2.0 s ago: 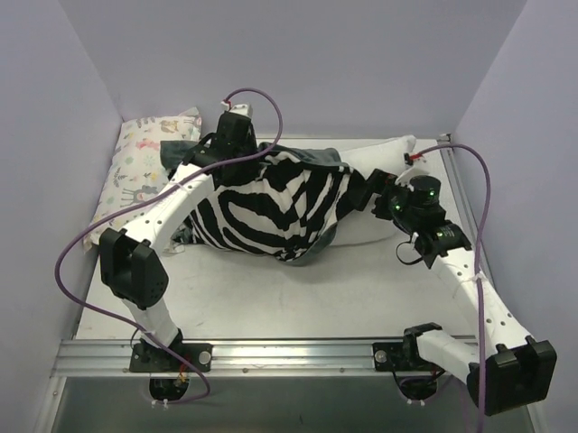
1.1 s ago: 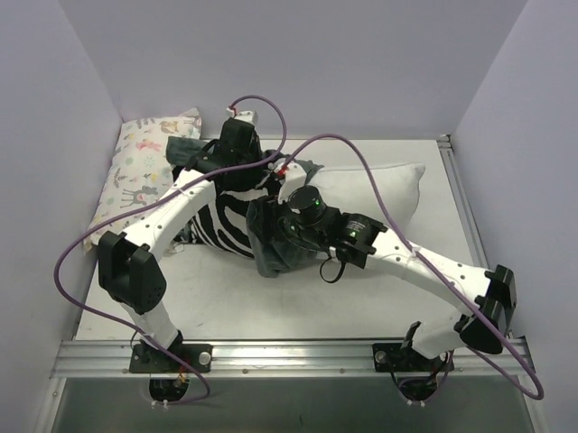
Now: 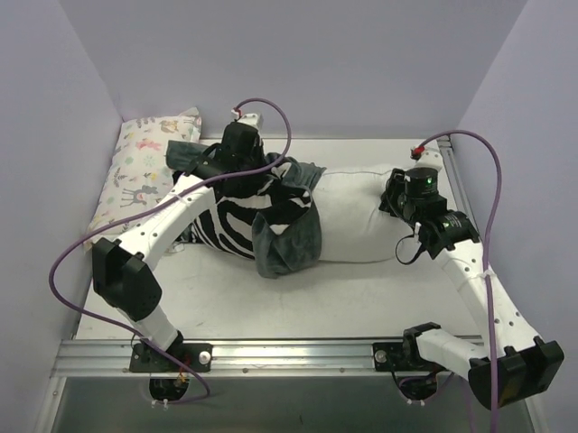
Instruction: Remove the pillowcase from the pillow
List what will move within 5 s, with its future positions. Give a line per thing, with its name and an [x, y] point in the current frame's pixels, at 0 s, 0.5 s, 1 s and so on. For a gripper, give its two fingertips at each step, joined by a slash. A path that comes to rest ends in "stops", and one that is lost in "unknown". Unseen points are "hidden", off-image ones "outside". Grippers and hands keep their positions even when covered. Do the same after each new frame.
white pillow: [312, 210] [312, 207] [312, 207] [319, 207] [326, 209] [330, 212] [328, 213] [327, 215] [340, 215] [365, 207] [368, 202]
zebra-striped pillowcase with grey lining: [249, 206] [248, 201] [248, 197] [255, 194] [262, 194] [267, 188] [256, 186] [234, 182] [252, 190] [270, 205] [270, 203]
robot's left gripper: [265, 174]/[267, 174] [245, 171]/[274, 172] [261, 195]/[290, 197] [244, 183]/[244, 183] [192, 181]/[195, 180] [254, 196]/[284, 199] [274, 200]/[274, 200] [189, 187]/[189, 187] [237, 199]/[237, 199] [266, 207]/[266, 207] [264, 194]/[285, 195]
robot's right gripper: [383, 197]/[397, 200] [388, 193]/[392, 195] [387, 193]/[391, 194] [397, 189]/[401, 190] [418, 189]/[422, 191] [414, 194]/[418, 196] [415, 195]/[419, 196] [410, 193]/[413, 195] [388, 179]/[421, 190] [329, 210]/[366, 204] [326, 205]/[330, 205]

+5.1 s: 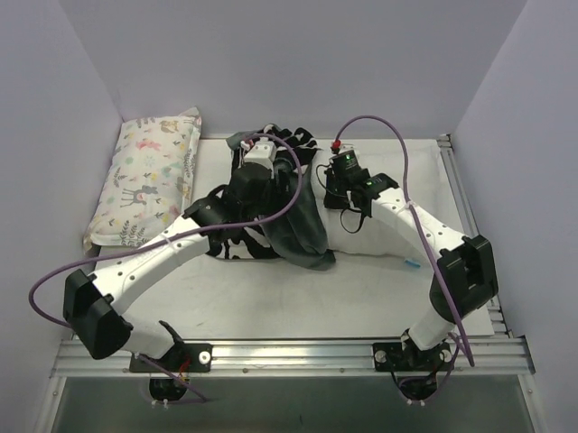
white pillow: [368, 201] [361, 212] [341, 235] [326, 245] [331, 238] [346, 216] [356, 221] [366, 223] [368, 223] [369, 223] [374, 224]
zebra-striped pillowcase with grey lining: [270, 202] [266, 195] [254, 188] [248, 190] [252, 187] [259, 186] [267, 189] [277, 190] [280, 194] [271, 203] [257, 213]
robot's left gripper: [268, 195]/[292, 197] [275, 240]/[302, 242] [229, 225]/[229, 225] [232, 225]/[232, 225] [232, 214]/[232, 214] [224, 209]/[224, 209] [240, 224]/[240, 224] [256, 234]/[256, 234] [250, 232]/[250, 232] [235, 225]/[235, 225] [217, 233]/[217, 233]
robot's right gripper: [325, 204]/[328, 204] [323, 202]/[326, 202] [337, 195]/[340, 195] [276, 254]/[306, 233] [305, 234]/[308, 233] [362, 206]/[366, 207] [345, 219]/[370, 219] [296, 238]/[327, 220] [323, 226]/[327, 225] [344, 223]/[348, 223] [368, 222]/[372, 222]

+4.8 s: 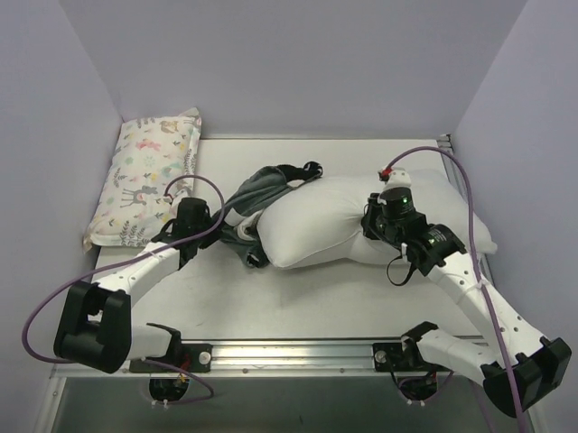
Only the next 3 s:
white pillow: [369, 219] [383, 232] [392, 236] [391, 231] [379, 227] [371, 227] [368, 229]
zebra-striped pillowcase with grey lining: [259, 209] [254, 220] [257, 223] [260, 225] [262, 229] stops
robot's left gripper: [219, 231]/[219, 231] [209, 232]/[209, 232] [203, 214]/[203, 214] [202, 221]/[202, 221] [212, 240]/[226, 234] [212, 234]/[232, 229] [210, 235]/[232, 235]
robot's right gripper: [364, 221]/[368, 221] [382, 214]/[386, 215] [393, 198]/[397, 199] [387, 174]/[391, 175] [339, 194]/[349, 195] [320, 187]/[352, 190] [363, 215]/[396, 218]

